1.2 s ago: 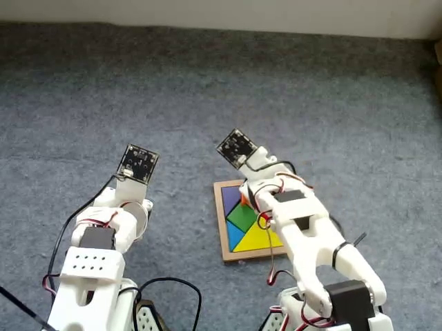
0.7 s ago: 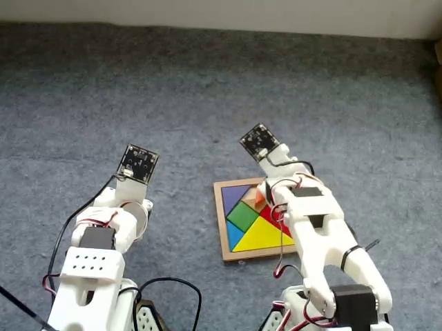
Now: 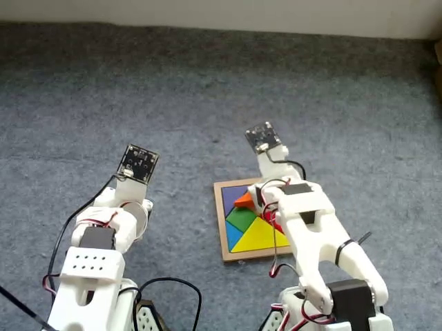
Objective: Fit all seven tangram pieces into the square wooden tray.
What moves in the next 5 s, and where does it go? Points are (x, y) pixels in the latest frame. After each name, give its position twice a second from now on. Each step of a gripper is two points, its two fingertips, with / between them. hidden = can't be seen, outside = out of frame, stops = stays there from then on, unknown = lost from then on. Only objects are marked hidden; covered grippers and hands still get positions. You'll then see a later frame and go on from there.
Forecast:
orange parallelogram tangram piece: (256, 197) (257, 193) (263, 190) stops
left gripper: (139, 213)/(144, 215) (139, 213)/(144, 215) (139, 213)/(144, 215) (139, 213)/(144, 215) (139, 218)/(145, 220) (141, 229)/(147, 231) (143, 240)/(148, 243) (144, 247)/(149, 250) stops
right gripper: (256, 205)/(265, 190) (263, 203)/(270, 188) (261, 212)/(270, 201) (268, 218)/(276, 209) (272, 224)/(280, 217) (273, 229)/(280, 224) (274, 235)/(280, 231) (274, 239)/(280, 237) (275, 243)/(280, 241) (275, 247)/(280, 245) (275, 248)/(280, 246)

